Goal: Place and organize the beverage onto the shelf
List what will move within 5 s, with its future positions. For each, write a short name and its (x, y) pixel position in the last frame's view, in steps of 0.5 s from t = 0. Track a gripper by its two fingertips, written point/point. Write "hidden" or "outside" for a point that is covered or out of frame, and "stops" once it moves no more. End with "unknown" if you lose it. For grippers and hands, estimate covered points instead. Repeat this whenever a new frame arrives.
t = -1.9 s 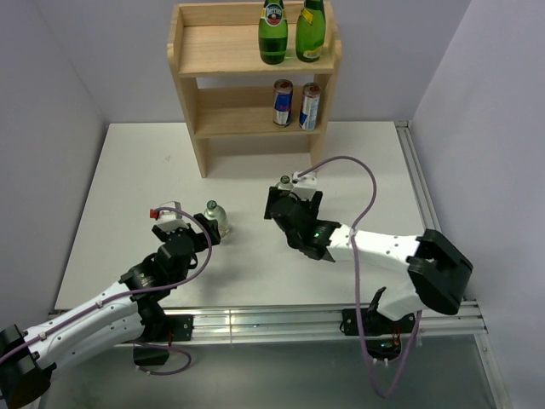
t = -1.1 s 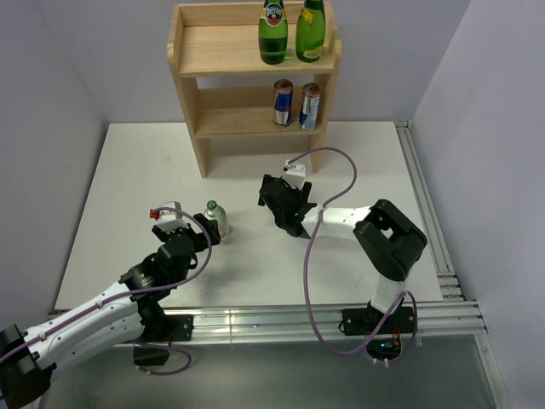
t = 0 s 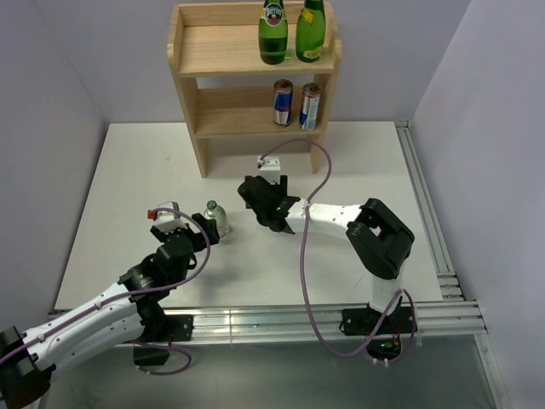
robot's left gripper: (187, 227)/(214, 219) (185, 228)/(212, 220) (185, 227)/(212, 220) (185, 227)/(212, 220) (185, 228)/(212, 220) (185, 228)/(212, 220) (185, 228)/(212, 220) (185, 227)/(212, 219) (189, 227)/(216, 219) (203, 231)/(231, 226) (208, 224)/(229, 220)
robot's right gripper: (255, 193)/(276, 193) (208, 125)/(234, 125) (203, 130)/(227, 127) (213, 118)/(236, 116) (209, 113)/(232, 112) (206, 112)/(230, 112) (201, 108)/(230, 110) (210, 128)/(239, 128) (243, 158)/(274, 160) (294, 192)/(321, 197) (298, 202)/(323, 208)

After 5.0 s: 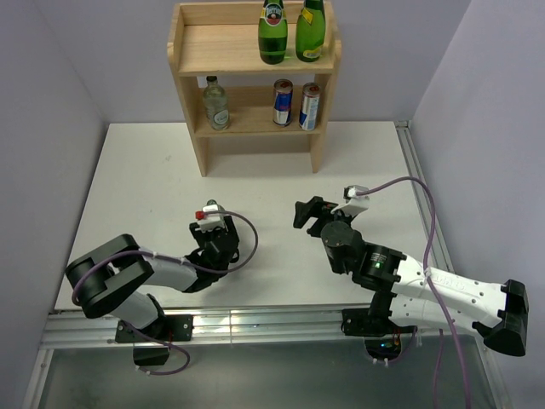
clear glass bottle with green cap: (217, 221) (224, 207) (233, 167) (241, 131) (246, 115) (244, 111) (243, 109) hidden hidden (250, 109) (250, 109)
robot's left gripper: (208, 224)/(229, 220) (210, 215)/(231, 212) (223, 176)/(246, 176) (226, 127)/(249, 127) (234, 125)/(256, 126) (232, 116)/(254, 117) (231, 115)/(253, 115) (238, 113)/(257, 112) stops
robot's right gripper: (298, 203)/(323, 208) (303, 207)/(326, 211) (304, 211)/(326, 216) (307, 211)/(329, 216) stops

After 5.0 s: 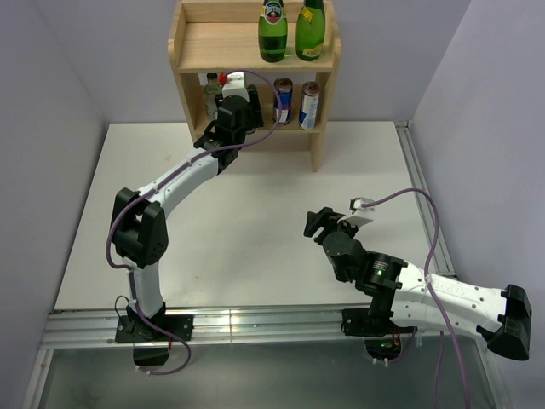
robot's left gripper: (239, 113)/(259, 111) (241, 115)/(261, 113) (242, 116)/(263, 114) (244, 117)/(265, 115) (246, 120)/(266, 117) (248, 122)/(268, 119) (255, 124)/(275, 121) (254, 129)/(274, 125) (236, 194)/(256, 194) (230, 201)/(250, 201) (231, 213)/(251, 213)

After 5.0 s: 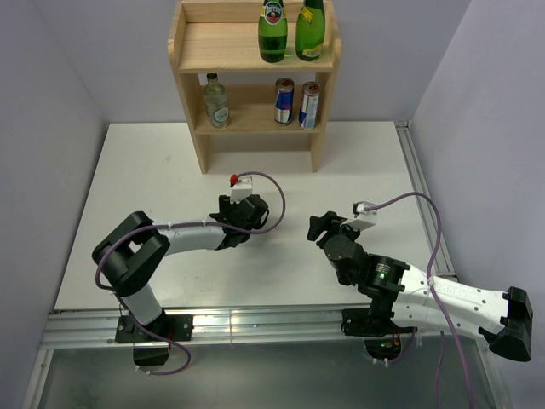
robot's left gripper: (231, 214)/(251, 213) (224, 216)/(245, 216) (237, 190)/(259, 190) (242, 147)/(265, 146) (241, 132)/(264, 132) (241, 119)/(264, 119) (232, 115)/(254, 114) (231, 112)/(253, 111) (230, 112)/(255, 111) (229, 120)/(257, 117) (224, 148)/(253, 146)

